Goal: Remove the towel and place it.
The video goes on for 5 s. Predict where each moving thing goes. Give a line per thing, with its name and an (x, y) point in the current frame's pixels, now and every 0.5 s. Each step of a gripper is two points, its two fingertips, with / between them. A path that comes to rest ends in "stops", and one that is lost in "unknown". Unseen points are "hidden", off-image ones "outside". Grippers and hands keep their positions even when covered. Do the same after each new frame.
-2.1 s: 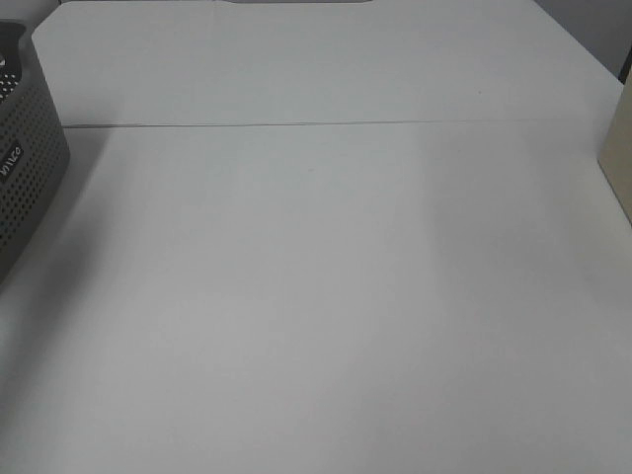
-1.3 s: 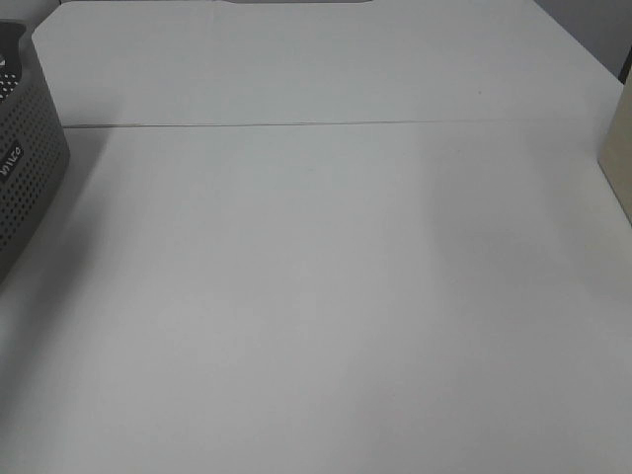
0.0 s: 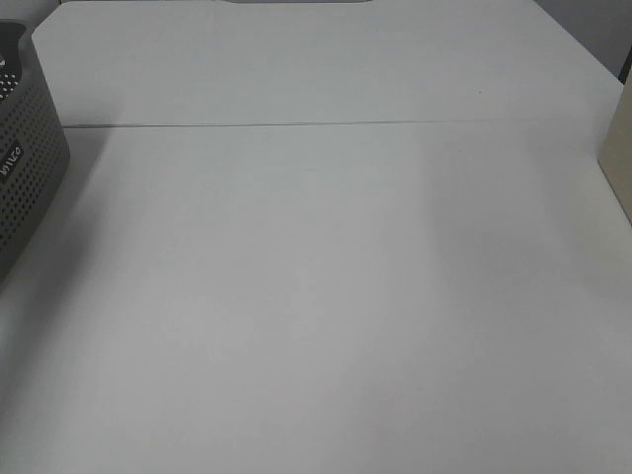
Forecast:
dark gray towel: hidden hidden hidden hidden (32, 44) (91, 33) (109, 49) (127, 65) (139, 75) (138, 76) (135, 78)
right gripper: outside outside outside outside outside outside outside outside (408, 173)/(447, 134) (318, 181)/(350, 142) (272, 180)/(304, 142)

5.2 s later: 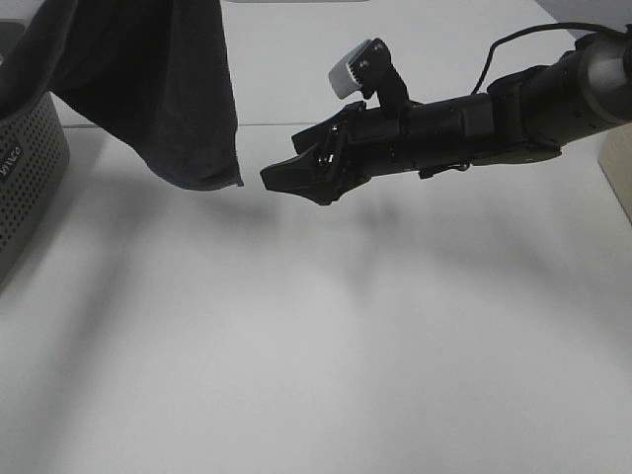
dark gray towel: (134, 79) (135, 77) (134, 76) (122, 73) (138, 63) (109, 48) (81, 43) (174, 67) (260, 105) (287, 99) (305, 78)
right gripper: (262, 178)/(292, 141) (206, 186)/(236, 149) (203, 179)/(210, 170) (200, 167)/(203, 162) (271, 126)/(268, 121) (308, 105)/(303, 99) outside outside outside outside outside

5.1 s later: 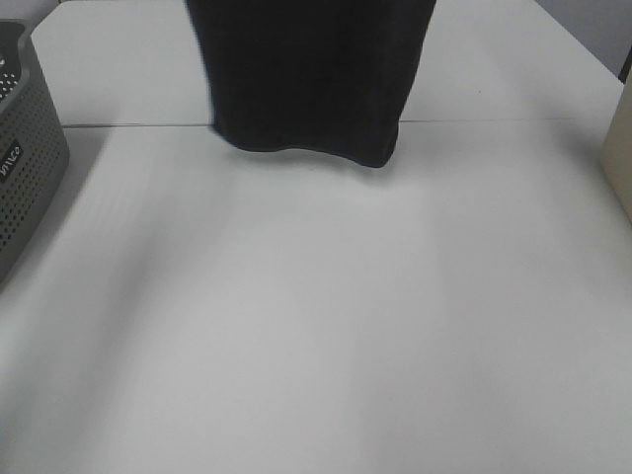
dark gray towel: (310, 73) (326, 69) (318, 68) (314, 75) (321, 67) (300, 74) (297, 75) (318, 73) (314, 86) (319, 105) (299, 105)

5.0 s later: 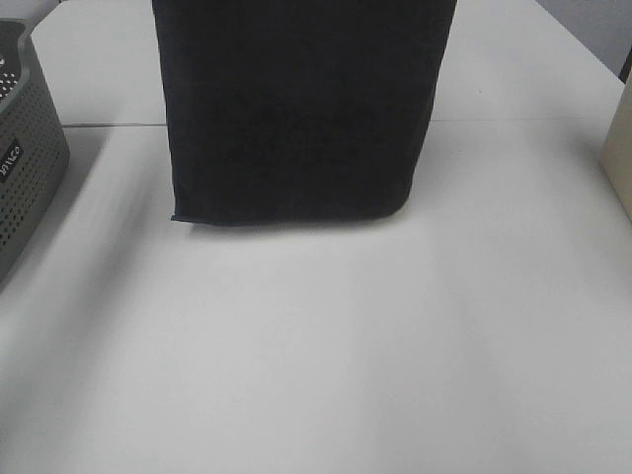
dark gray towel: (299, 105) (293, 49) (301, 71) (310, 99) (318, 122) (318, 122) (316, 122) (304, 116) (292, 110) (279, 110) (283, 102)

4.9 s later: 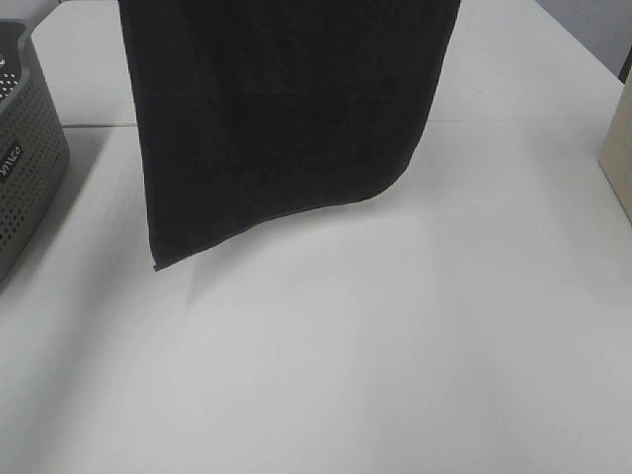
dark gray towel: (278, 109) (297, 85) (294, 80) (286, 83) (306, 112) (320, 255) (339, 308) (349, 339) (342, 338) (335, 336) (328, 335)

